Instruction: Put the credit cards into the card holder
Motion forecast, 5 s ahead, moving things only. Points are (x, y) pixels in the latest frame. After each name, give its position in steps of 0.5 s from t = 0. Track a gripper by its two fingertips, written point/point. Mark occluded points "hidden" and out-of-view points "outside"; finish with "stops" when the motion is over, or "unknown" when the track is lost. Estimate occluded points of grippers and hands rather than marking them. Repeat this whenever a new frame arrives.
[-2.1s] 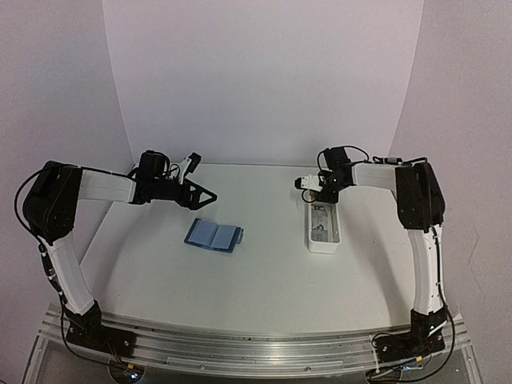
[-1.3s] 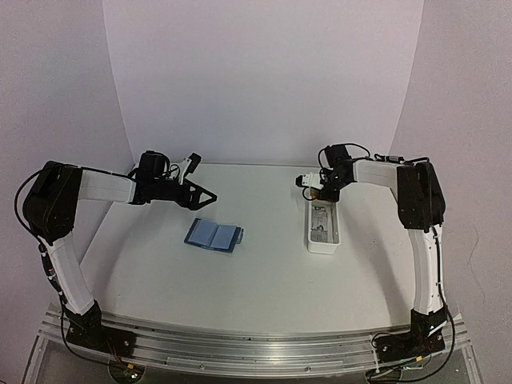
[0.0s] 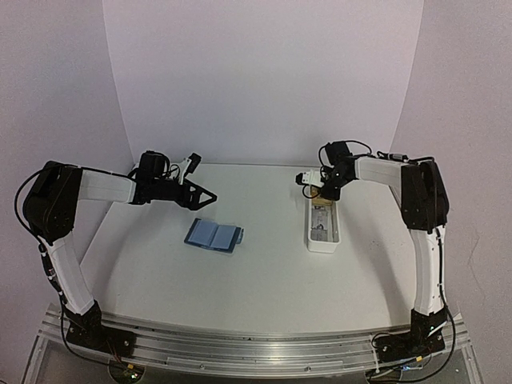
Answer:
gold credit card: (322, 197) (322, 194) (323, 179) (321, 178) (328, 173) (293, 141) (278, 127) (272, 127) stops
gold credit card: (321, 198) (321, 195) (322, 180) (320, 179) (327, 175) (288, 144) (268, 127) (260, 129) stops
robot's left gripper: (201, 190)/(215, 198) (201, 190)/(215, 198) (200, 193)/(214, 200) (199, 195)/(214, 202) (201, 195)/(214, 203) (225, 163)/(229, 170) (243, 141)/(243, 148) (253, 135)/(251, 143) (255, 133)/(252, 140) (255, 135)/(254, 135) (254, 135)/(254, 135)
robot's right gripper: (321, 192)/(321, 190) (322, 191)/(322, 191) (323, 177)/(323, 177) (321, 175)/(321, 175) (329, 167)/(329, 167) (293, 134)/(293, 134) (279, 121)/(279, 121) (274, 122)/(274, 122) (273, 123)/(273, 123) (271, 126)/(271, 126) (270, 127)/(270, 127)

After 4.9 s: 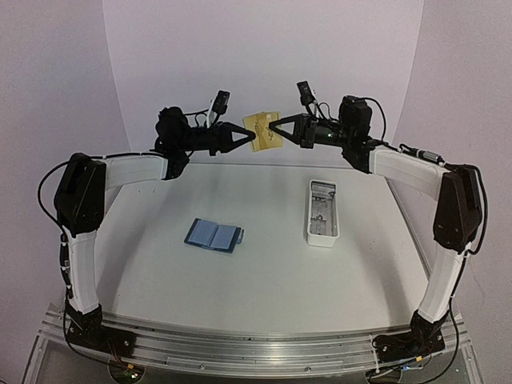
gold credit card: (270, 130) (276, 140) (289, 139) (327, 152) (344, 186) (333, 203) (320, 208) (312, 210) (316, 202) (322, 202) (329, 203)
gold credit card: (258, 132) (256, 141) (253, 145) (265, 143) (275, 147) (279, 158) (287, 174) (293, 190) (286, 204) (289, 210) (293, 216)
white plastic tray: (322, 214) (322, 214) (322, 214) (322, 214) (322, 214) (315, 214) (301, 215) (290, 216) stops
robot's left gripper: (254, 135)/(254, 135) (254, 147)/(254, 147) (247, 145)/(247, 145) (257, 138)/(257, 138) (273, 150)/(273, 150) (272, 155)/(272, 156) (281, 179)/(281, 179) (290, 187)/(290, 187) (282, 204)/(283, 204) (287, 215)/(288, 215) (286, 210)/(287, 211)
robot's right gripper: (270, 126)/(270, 126) (274, 139)/(274, 139) (294, 131)/(294, 131) (316, 132)/(316, 132) (349, 189)/(349, 189) (336, 199)/(336, 199) (315, 207)/(315, 207) (311, 206)/(311, 206) (313, 195)/(313, 195) (318, 195)/(318, 195) (327, 196)/(327, 196)

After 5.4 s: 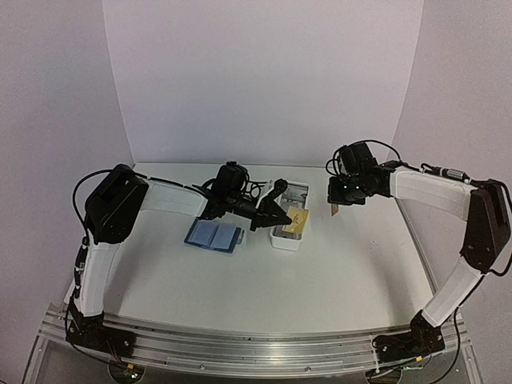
gold credit card: (334, 203) (334, 205) (333, 204) (332, 201) (322, 186) (312, 171) (273, 178) (236, 205) (227, 231) stops
gold credit card: (295, 220) (293, 223) (291, 231) (289, 236) stops
robot's left gripper: (290, 220)/(290, 220) (287, 225)/(287, 225) (286, 229)/(285, 233) (286, 229)/(283, 241) (283, 211)/(278, 231) (206, 174)/(217, 186) (179, 229)/(201, 225) (185, 233)/(203, 226) (193, 236)/(204, 229) (200, 230)/(208, 223) (206, 236)/(208, 234)
robot's right gripper: (333, 196)/(333, 196) (333, 198)/(333, 198) (333, 198)/(333, 198) (332, 195)/(332, 195) (329, 186)/(329, 186) (313, 165)/(313, 165) (286, 166)/(286, 166) (226, 211)/(226, 211) (226, 226)/(226, 226) stops

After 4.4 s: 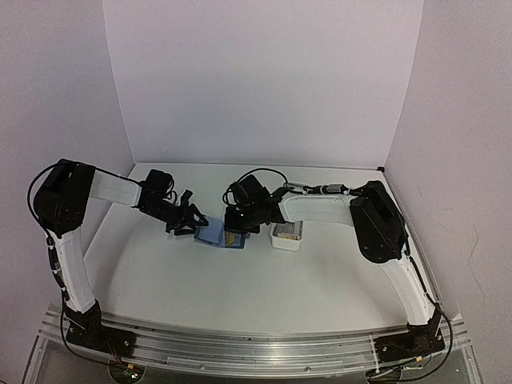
gold credit card: (230, 234) (230, 233) (236, 215) (255, 113) (240, 120) (236, 127) (234, 128) (230, 130) (225, 132) (221, 133) (221, 137)
blue card holder: (221, 232) (222, 231) (223, 221) (223, 157) (225, 138) (224, 132) (225, 130) (226, 130) (228, 130) (226, 132) (227, 137)
robot's left gripper: (198, 231)/(207, 224) (204, 236)/(209, 233) (208, 226)/(208, 226) (202, 162)/(202, 162) (204, 144)/(204, 144) (202, 139)/(202, 139) (202, 137)/(201, 137) (201, 135)/(201, 135) (205, 138)/(205, 138) (207, 142)/(207, 142) (209, 147)/(209, 147)
robot's right gripper: (229, 228)/(229, 228) (229, 227)/(229, 227) (232, 216)/(232, 216) (259, 104)/(259, 104) (232, 125)/(232, 125) (239, 122)/(239, 122) (236, 116)/(236, 116) (235, 119)/(235, 119) (227, 126)/(227, 126) (214, 125)/(215, 125) (211, 130)/(221, 131)

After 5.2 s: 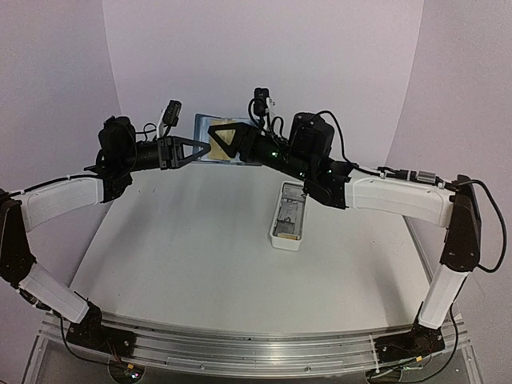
gold credit card: (222, 139) (223, 137) (224, 137) (222, 137) (219, 144) (214, 187) (210, 246) (209, 252) stops
blue card holder: (228, 140) (229, 137) (227, 138) (224, 138) (222, 145) (221, 189) (217, 247) (216, 254) stops
robot's left gripper: (210, 148)/(209, 148) (213, 146)/(213, 146) (213, 145)/(213, 145) (212, 143)/(212, 143) (207, 146)/(207, 146) (205, 205)/(205, 205) (201, 250)/(201, 250) (195, 253)/(201, 242) (182, 252)/(188, 246) (188, 254)/(189, 253) (192, 252)/(192, 252)
robot's right gripper: (212, 129)/(225, 132) (208, 117)/(232, 126) (212, 116)/(239, 127) (200, 116)/(227, 128) (195, 127)/(224, 136) (202, 169)/(231, 175) (205, 208)/(231, 215) (203, 226)/(225, 233) (216, 241)/(216, 241) (222, 248)/(222, 248) (217, 249)/(217, 249)

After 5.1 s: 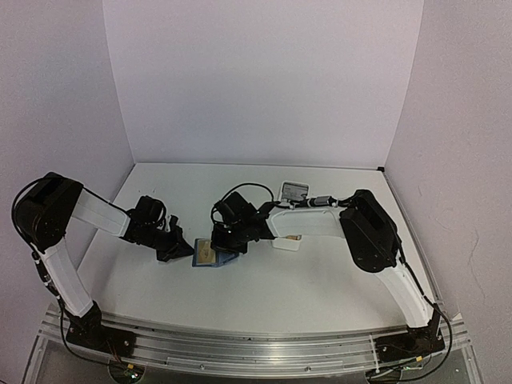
gold credit card: (288, 236) (288, 236) (288, 236) (288, 236) (288, 236) hidden hidden hidden (283, 187) (263, 195) (247, 205)
robot's left gripper: (193, 252)/(193, 252) (190, 250)/(190, 250) (186, 248)/(188, 247) (188, 209)/(203, 202) (223, 207)/(222, 223) (228, 215)/(227, 233) (227, 214)/(227, 232) (227, 214)/(227, 231) (235, 201)/(232, 221) (247, 198)/(244, 210) (246, 206)/(246, 207)
robot's right gripper: (215, 249)/(215, 249) (214, 248)/(214, 248) (213, 218)/(214, 218) (252, 182)/(278, 176) (296, 227)/(308, 203) (286, 240)/(288, 225) (284, 236)/(285, 229) (284, 231)/(284, 230) (278, 182)/(278, 181) (245, 198)/(245, 197) (242, 198)/(242, 198)

